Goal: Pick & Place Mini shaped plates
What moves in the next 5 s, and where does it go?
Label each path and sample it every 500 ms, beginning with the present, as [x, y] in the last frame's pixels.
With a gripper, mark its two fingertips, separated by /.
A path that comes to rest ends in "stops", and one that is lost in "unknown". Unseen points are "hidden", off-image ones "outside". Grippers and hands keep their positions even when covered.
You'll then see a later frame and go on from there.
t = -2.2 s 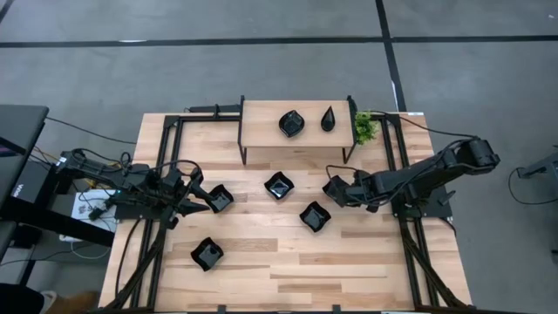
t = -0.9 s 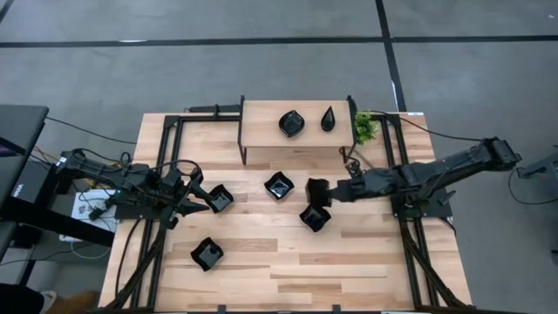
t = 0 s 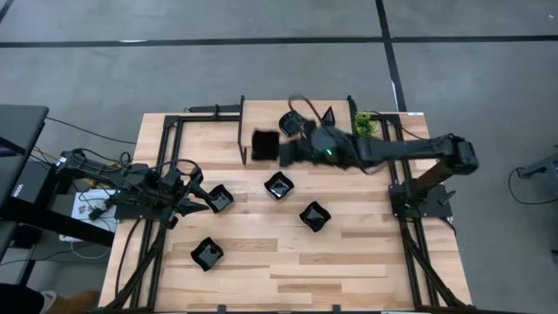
black square dish: [265, 145] [254, 113] [255, 115] [257, 116] [259, 114] [258, 116] [257, 115] [258, 116] [258, 118] stops
robot's right gripper: [273, 146]/[273, 146] [262, 117]/[262, 117] [264, 126]/[264, 126] [267, 122]/[267, 122] [269, 121]/[269, 121] [267, 124]/[267, 124] [266, 122]/[266, 122] [267, 122]/[267, 122] [266, 122]/[267, 122] [265, 121]/[268, 122] [266, 113]/[266, 113]

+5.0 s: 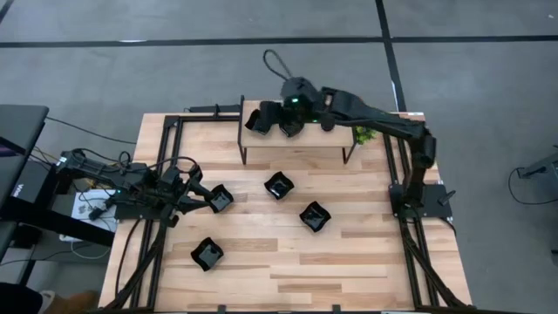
robot's left gripper: [214, 196]/[210, 204] [216, 194]/[211, 202] [230, 199]/[228, 206] [235, 200]/[233, 206] [237, 201]/[239, 207] [219, 189]/[223, 193] [217, 186]/[220, 190] [215, 187]/[219, 190] [214, 185]/[218, 189] [214, 186]/[217, 190] [215, 190]/[219, 193]
robot's right gripper: [266, 113]/[266, 113] [304, 136]/[304, 136] [323, 167]/[323, 167] [345, 176]/[345, 176] [364, 169]/[364, 169] [358, 174]/[358, 174] stops

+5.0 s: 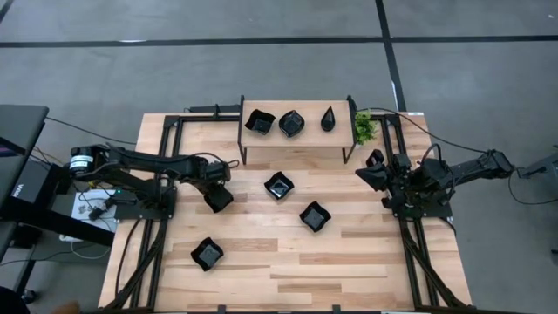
black square dish: [219, 198] [220, 199] [229, 192] [244, 171] [259, 123] [264, 114] [261, 116] stops
robot's left gripper: [215, 190]/[219, 193] [218, 192]/[219, 192] [224, 193]/[224, 193] [243, 159]/[243, 159] [256, 111]/[256, 111] [258, 109]/[258, 109] [252, 109]/[252, 109] [255, 113]/[255, 113] stops

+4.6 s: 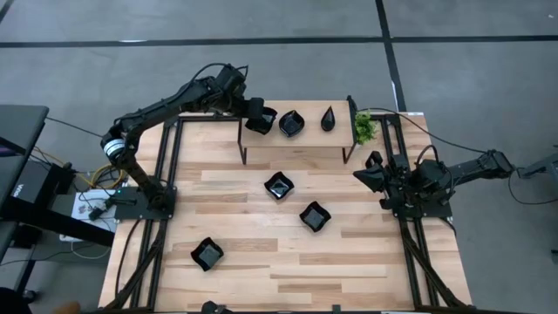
robot's left gripper: [255, 114]/[255, 114] [254, 115]/[254, 115] [253, 114]/[254, 114] [252, 113]/[255, 113] [251, 110]/[253, 110] [239, 166]/[241, 168] [207, 206]/[210, 208] [198, 228]/[202, 229] [197, 240]/[201, 242] [196, 241]/[203, 246] [197, 242]/[204, 247]

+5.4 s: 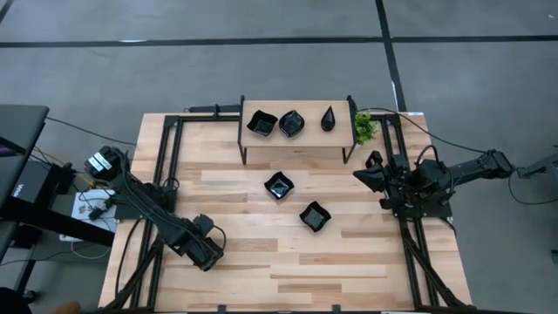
black square dish: [207, 254] [208, 255] [213, 252] [227, 236] [248, 199] [264, 154] [268, 125] [264, 114] [263, 112] [263, 115] [263, 118]
robot's left gripper: [199, 243]/[206, 248] [201, 245]/[205, 249] [203, 248]/[204, 248] [216, 228]/[216, 228] [243, 201]/[243, 201] [257, 144]/[257, 144] [260, 117]/[260, 117] [254, 105]/[254, 105] [254, 107]/[254, 107] [254, 109]/[254, 109] [254, 112]/[254, 112]

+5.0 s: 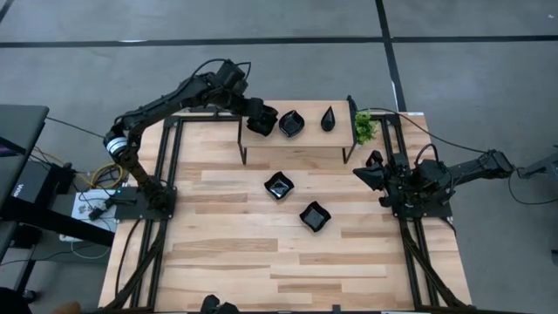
robot's left gripper: [254, 112]/[254, 112] [253, 114]/[253, 114] [256, 119]/[257, 119] [254, 116]/[257, 117] [254, 116]/[257, 117] [270, 164]/[273, 168] [268, 178]/[271, 181] [272, 183]/[273, 188] [279, 187]/[282, 190] [271, 186]/[275, 186] [271, 189]/[275, 189]

